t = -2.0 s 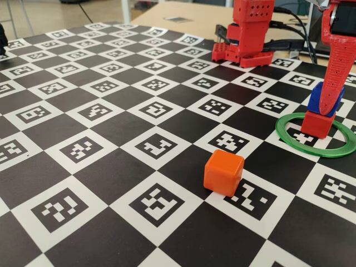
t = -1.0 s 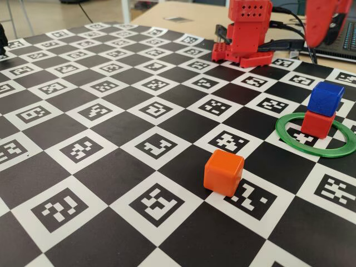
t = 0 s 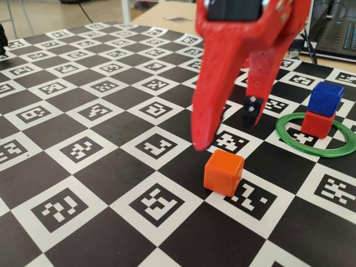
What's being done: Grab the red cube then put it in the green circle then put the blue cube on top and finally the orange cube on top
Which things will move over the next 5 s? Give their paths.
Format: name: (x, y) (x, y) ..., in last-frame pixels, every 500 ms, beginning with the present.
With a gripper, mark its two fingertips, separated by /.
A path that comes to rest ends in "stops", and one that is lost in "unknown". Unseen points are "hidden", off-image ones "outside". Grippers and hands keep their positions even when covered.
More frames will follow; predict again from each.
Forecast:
orange cube: (224, 172) (224, 173) (224, 174) (224, 174) (223, 175) (224, 173) (227, 166) (235, 154) (248, 91) (250, 34) (289, 7)
red robot gripper: (200, 150)/(249, 127) (201, 172)/(243, 144) (202, 195)/(237, 161) (206, 206)/(233, 172) (213, 203)/(232, 173) (220, 196)/(231, 173) (226, 185)/(234, 168) (235, 172)/(241, 155) (248, 102)/(255, 91) (245, 41)/(263, 34) outside

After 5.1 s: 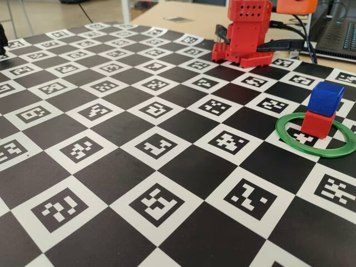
orange cube: (297, 1) (336, 12) (352, 25) (345, 40) (336, 53) (337, 58) (338, 64) (335, 68) (332, 72) (329, 75) (330, 75)
red robot gripper: outside (355, 21)/(355, 16) (355, 31)/(355, 25) (347, 47)/(349, 40) (336, 61)/(341, 53) (338, 66)/(343, 58) (340, 74)/(344, 65) (337, 77)/(341, 68) (333, 81)/(337, 72) (330, 84)/(335, 75) (329, 84)/(335, 74)

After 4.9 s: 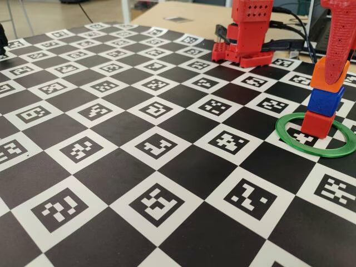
red robot gripper: (330, 84)/(335, 75) (327, 83)/(337, 73) (324, 82)/(339, 72) (312, 66)/(330, 58) (287, 28)/(304, 25) (237, 23)/(248, 21) (181, 26)/(185, 23) (167, 42)/(168, 41) (183, 68)/(181, 68) (193, 76)/(189, 76) (195, 75)/(191, 75)

